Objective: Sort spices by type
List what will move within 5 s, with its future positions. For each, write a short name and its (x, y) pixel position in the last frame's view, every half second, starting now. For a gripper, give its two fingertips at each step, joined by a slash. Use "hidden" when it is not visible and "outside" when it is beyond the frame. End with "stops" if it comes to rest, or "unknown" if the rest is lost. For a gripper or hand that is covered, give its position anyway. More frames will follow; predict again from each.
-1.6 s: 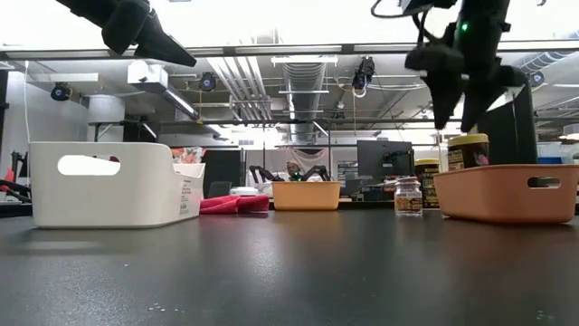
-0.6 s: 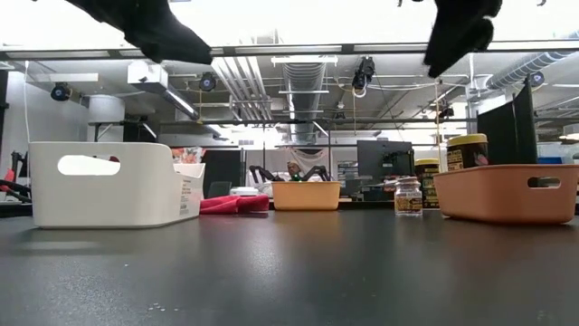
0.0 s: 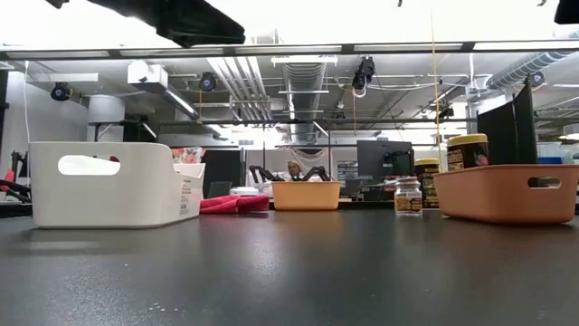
glass jar of green herbs: hidden hidden hidden hidden hidden (432, 53) (344, 92) (314, 127) (321, 148) (321, 161) (318, 171)
left gripper: (243, 42)/(244, 33) (243, 41)/(244, 33) (242, 41)/(244, 33) (242, 41)/(244, 33) (242, 41)/(244, 33) (239, 48)/(242, 42) (223, 50)/(225, 44) (208, 43)/(211, 37) (197, 37)/(201, 30) (193, 38)/(197, 32) (192, 41)/(195, 35)
right gripper: (555, 20)/(561, 24) (529, 20)/(570, 29) (507, 23)/(577, 37) (501, 36)/(570, 62) (498, 49)/(551, 78) (429, 13)/(454, 21) (345, 70)/(360, 69) (316, 116)/(323, 111) (322, 138)/(326, 134) (322, 153)/(325, 149) (319, 163)/(322, 159)

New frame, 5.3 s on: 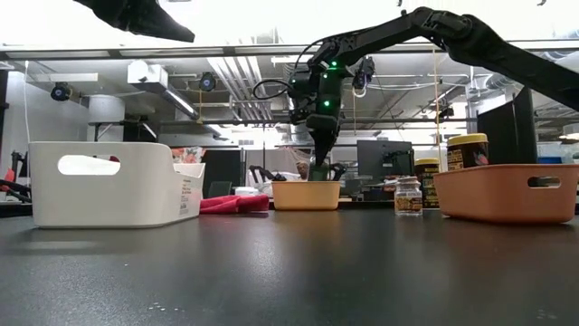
left gripper: (192, 42)/(194, 36) (191, 44)/(194, 39) (190, 48)/(193, 43) (190, 48)/(193, 43) (190, 48)/(193, 43) (189, 49)/(192, 44) (188, 52)/(191, 47) (187, 53)/(190, 48) (188, 55)/(191, 49) (193, 55)/(196, 49) (202, 49)/(205, 43)
right gripper: (318, 167)/(321, 163) (317, 167)/(320, 163) (317, 167)/(320, 163) (319, 166)/(322, 163) (319, 159)/(323, 157) (320, 154)/(324, 151) (318, 160)/(321, 158) (314, 160)/(316, 158) (316, 131)/(320, 128) (334, 100)/(339, 98) (364, 125)/(369, 122)

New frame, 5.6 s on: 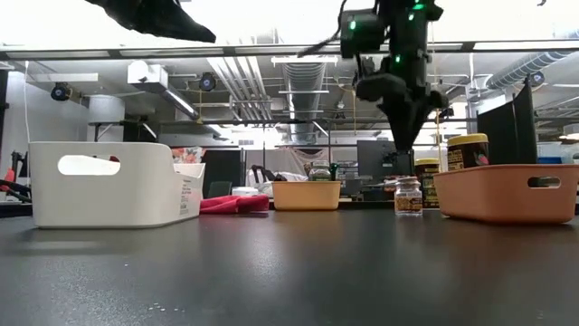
small clear jar of brown spice: (408, 197) (408, 197) (403, 191) (357, 156) (262, 88) (256, 80) (253, 77) (251, 62) hidden hidden hidden
left gripper: (214, 43)/(216, 37) (213, 43)/(214, 37) (212, 45)/(214, 39) (214, 53)/(216, 47) (221, 71)/(223, 64) (242, 80)/(243, 73) (253, 96)/(249, 81) (252, 87)/(244, 69) (232, 37)/(226, 23) (229, 12)/(224, 1) (235, 16)/(232, 3)
right gripper: (401, 155)/(406, 152) (398, 175)/(414, 173) (392, 188)/(410, 181) (348, 152)/(369, 147) (257, 81)/(282, 79) (249, 70)/(274, 72) (247, 68)/(273, 71) (253, 38)/(270, 53) (263, 13)/(272, 16) (247, 8)/(253, 2) (233, 8)/(240, 1)

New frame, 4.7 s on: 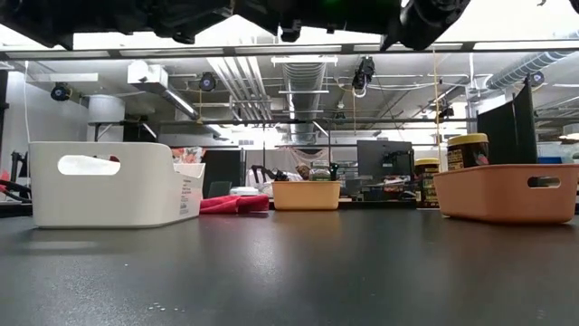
small clear jar of brown spice: hidden hidden hidden (272, 56) (281, 64) (289, 72) (298, 81) (277, 80) (162, 104) (119, 138) (102, 167)
left gripper: (233, 12)/(228, 1) (237, 18)/(234, 5) (252, 27)/(252, 15) (266, 35)/(269, 25) (277, 47)/(272, 43) (287, 58)/(275, 60) (298, 70)/(278, 77) (280, 73)/(263, 76) (158, 97)/(161, 84) (111, 129)/(128, 116) (98, 152)/(122, 145)
right gripper: (234, 11)/(240, 3) (232, 6)/(240, 0) (245, 35)/(256, 26) (258, 63)/(272, 53) (266, 73)/(282, 62) (275, 82)/(292, 72) (283, 91)/(301, 81) (275, 87)/(292, 77) (271, 82)/(284, 77) (271, 86)/(283, 81) (273, 89)/(284, 84)

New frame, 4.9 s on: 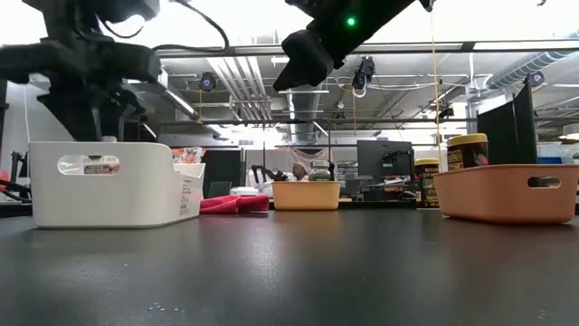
small clear jar of brown spice: (102, 166) (103, 172) (104, 178) (105, 185) stops
dark jar with yellow lid: (428, 184) (428, 184) (428, 184) (428, 184) (428, 184) (428, 184) (428, 184) (428, 184) (427, 184) (445, 152) (467, 112)
left gripper: (94, 154)/(119, 147) (112, 145)/(133, 140) (130, 135)/(147, 133) (148, 126)/(161, 126) (173, 97)/(181, 95) (197, 68)/(201, 63) (202, 64)/(205, 59) stops
right gripper: (272, 90)/(283, 85) (277, 85)/(287, 81) (282, 81)/(291, 77) (287, 77)/(295, 73) (325, 88)/(341, 88) (363, 98)/(387, 102) (397, 131)/(423, 131) (410, 162)/(436, 159) (415, 174)/(438, 168) (434, 143)/(456, 138) (457, 104)/(478, 99)

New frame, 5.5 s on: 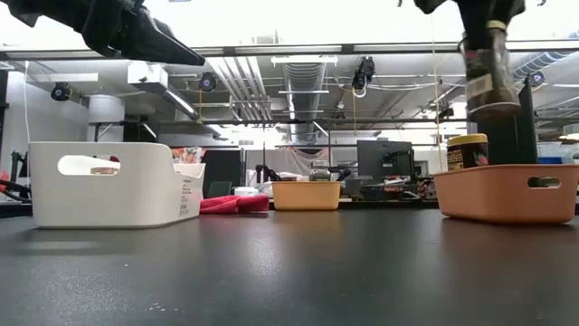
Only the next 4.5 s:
dark jar with yellow lid: (489, 72) (502, 92) (507, 127) (502, 150) (503, 164) (503, 169) stops
left gripper: (202, 66)/(205, 61) (202, 66)/(205, 61) (202, 67)/(204, 62) (202, 67)/(204, 62) (202, 67)/(204, 62) (202, 67)/(204, 62) (200, 70)/(203, 64) (156, 71)/(161, 65) (78, 53)/(84, 46) (33, 30)/(36, 22)
right gripper: (479, 65)/(499, 60) (489, 81)/(514, 81) (490, 112)/(518, 113) (488, 139)/(515, 137) (490, 151)/(516, 148) (484, 143)/(517, 143) (461, 116)/(489, 116) (419, 92)/(439, 91) (389, 80)/(407, 80) (387, 80)/(405, 80)

